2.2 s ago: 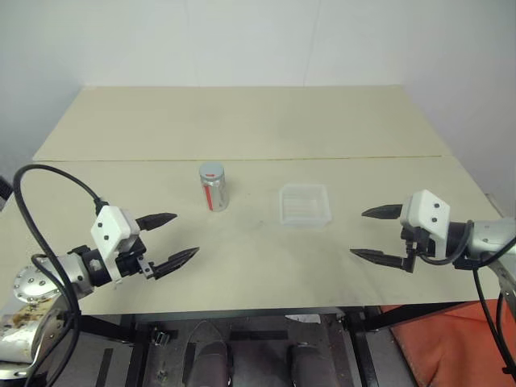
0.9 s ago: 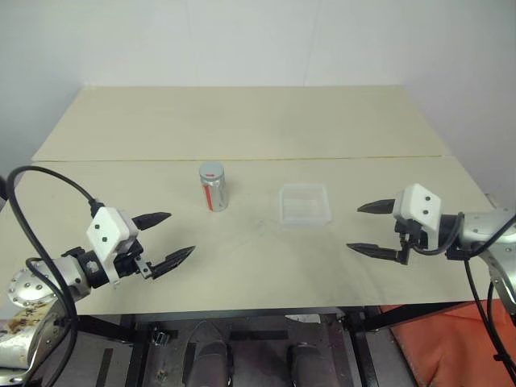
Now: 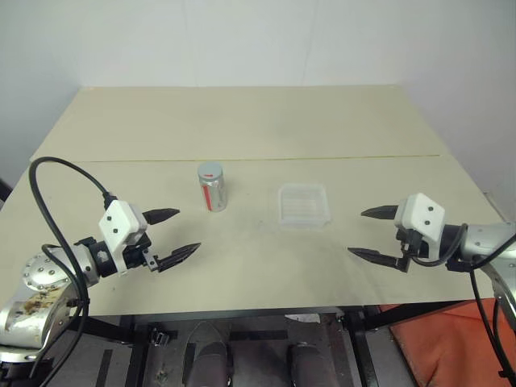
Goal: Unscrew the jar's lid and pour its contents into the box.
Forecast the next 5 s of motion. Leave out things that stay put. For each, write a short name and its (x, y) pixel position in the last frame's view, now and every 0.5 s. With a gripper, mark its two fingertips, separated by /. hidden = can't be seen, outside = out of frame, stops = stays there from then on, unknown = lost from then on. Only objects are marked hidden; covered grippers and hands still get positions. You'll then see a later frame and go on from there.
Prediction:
silver jar with red stripe: (214, 188) (214, 188) (214, 188) (214, 188) (217, 187) (219, 187) (224, 187) (246, 191) (263, 201) (266, 203) (266, 206)
grey lid with red mark: (211, 170) (211, 170) (211, 170) (212, 170) (214, 170) (217, 171) (223, 172) (246, 177) (265, 187) (268, 189) (267, 192)
left gripper: (180, 210)/(202, 243) (179, 210)/(202, 242) (180, 201)/(207, 227) (188, 184)/(221, 199) (199, 178)/(231, 189) (206, 177)/(234, 184) (211, 183)/(234, 185) (234, 188)/(257, 195) (253, 197)/(274, 210) (256, 200)/(276, 213) (255, 201)/(276, 215)
right gripper: (360, 214)/(347, 248) (360, 213)/(347, 248) (353, 212)/(341, 248) (341, 211)/(330, 247) (343, 211)/(329, 246) (343, 210)/(328, 244) (331, 201)/(313, 234) (287, 176)/(263, 204) (274, 173)/(247, 198) (274, 175)/(245, 198) (271, 177)/(248, 198)

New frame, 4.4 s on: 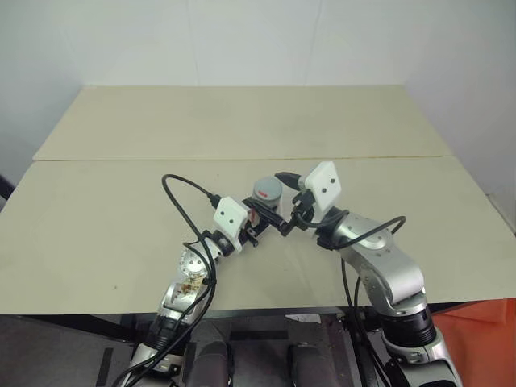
silver jar with red stripe: (266, 202) (266, 206) (265, 209) (277, 228) (287, 240) (281, 227) (268, 195) (271, 196) (271, 202) (272, 213) (275, 225)
grey lid with red mark: (268, 189) (267, 192) (267, 195) (281, 215) (293, 226) (285, 213) (270, 180) (272, 180) (273, 185) (275, 198) (278, 209)
left gripper: (256, 199)/(277, 213) (255, 201)/(276, 215) (255, 203)/(275, 217) (271, 219)/(289, 238) (280, 229)/(297, 252) (273, 218)/(291, 238) (258, 189)/(277, 203) (260, 189)/(279, 205) (261, 195)/(280, 211) (264, 205)/(283, 224) (269, 216)/(286, 236)
right gripper: (274, 174)/(244, 198) (272, 176)/(247, 198) (269, 179)/(250, 198) (274, 198)/(270, 228) (282, 207)/(291, 243) (290, 183)/(289, 226) (292, 160)/(264, 189) (281, 163)/(252, 187) (275, 168)/(250, 193) (268, 180)/(253, 208) (264, 192)/(260, 223)

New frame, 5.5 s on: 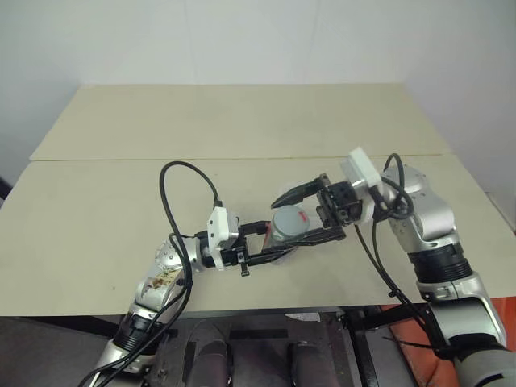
silver jar with red stripe: (285, 235) (288, 229) (287, 220) (284, 221) (281, 220) (280, 221) (284, 223) (288, 225) (286, 223) stops
grey lid with red mark: (290, 221) (293, 215) (291, 206) (288, 205) (284, 204) (282, 205) (287, 207) (293, 209) (290, 207) stops
left gripper: (277, 225)/(294, 248) (280, 219)/(297, 241) (278, 213)/(294, 234) (276, 212)/(294, 231) (272, 211)/(291, 229) (271, 212)/(290, 230) (275, 213)/(294, 232) stops
right gripper: (271, 206)/(281, 243) (276, 190)/(281, 237) (273, 184)/(272, 228) (272, 177)/(264, 217) (287, 181)/(281, 220) (300, 188)/(295, 228) (289, 187)/(284, 228) (273, 180)/(266, 221) (283, 180)/(278, 221) (291, 184)/(285, 223) (292, 186)/(288, 226)

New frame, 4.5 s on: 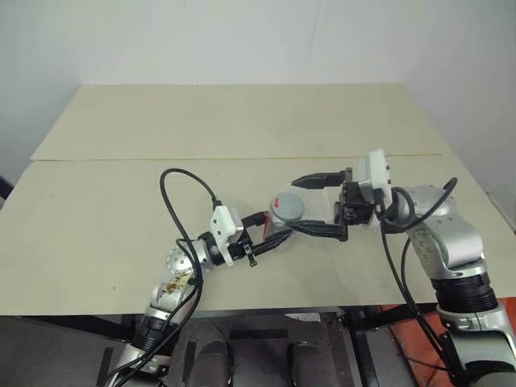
silver jar with red stripe: (283, 223) (283, 224) (283, 226) (284, 225) (285, 225) (285, 224) (282, 223) (273, 216) (266, 201) (266, 178) (279, 162)
grey lid with red mark: (287, 206) (287, 209) (288, 211) (289, 210) (290, 209) (294, 198) (326, 188) (367, 212) (372, 236) (372, 237) hidden
left gripper: (275, 213)/(293, 231) (276, 214)/(293, 233) (276, 216)/(293, 235) (277, 215)/(294, 235) (278, 214)/(295, 234) (278, 214)/(296, 234) (274, 214)/(292, 232) (265, 208)/(283, 222) (257, 193)/(275, 206) (264, 171)/(274, 177) (284, 158)/(285, 151)
right gripper: (291, 184)/(285, 223) (292, 186)/(288, 226) (292, 188)/(291, 229) (288, 191)/(286, 229) (284, 192)/(283, 224) (288, 182)/(285, 212) (324, 176)/(314, 196) (369, 202)/(351, 213) (378, 215)/(354, 228) (376, 200)/(347, 216) (361, 197)/(333, 217)

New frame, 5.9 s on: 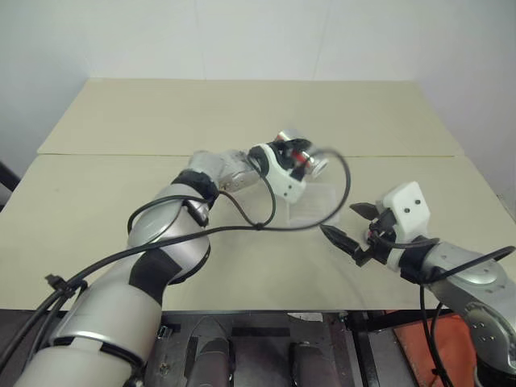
silver jar with red stripe: (302, 153) (302, 158) (305, 158) (307, 157) (295, 146) (279, 164) (269, 182) (266, 189) stops
left gripper: (305, 153)/(311, 143) (306, 158)/(308, 151) (311, 160)/(315, 153) (315, 161)/(321, 155) (294, 143)/(305, 149) (269, 160)/(289, 168) (260, 174)/(280, 183) (254, 174)/(281, 190) (248, 182)/(274, 198) (218, 199)/(245, 218) (212, 213)/(235, 244)
right gripper: (349, 206)/(320, 226) (348, 208)/(319, 226) (349, 210)/(320, 227) (350, 212)/(321, 229) (348, 215)/(319, 232) (343, 215)/(315, 233) (340, 216)/(313, 234) (338, 218)/(310, 236) (335, 219)/(309, 237) (343, 225)/(319, 248) (385, 219)/(368, 252)

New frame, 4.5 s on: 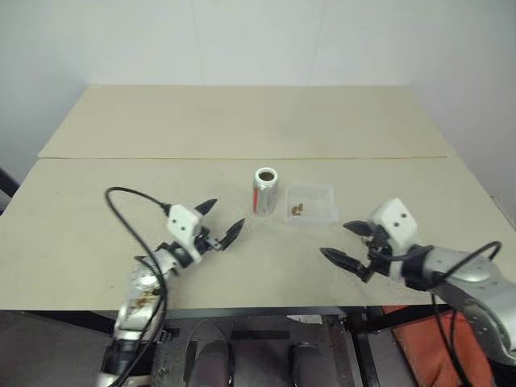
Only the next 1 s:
left gripper: (218, 199)/(245, 218) (212, 213)/(235, 244) (210, 223)/(234, 252)
right gripper: (343, 225)/(319, 248) (385, 219)/(368, 252) (392, 217)/(379, 254)

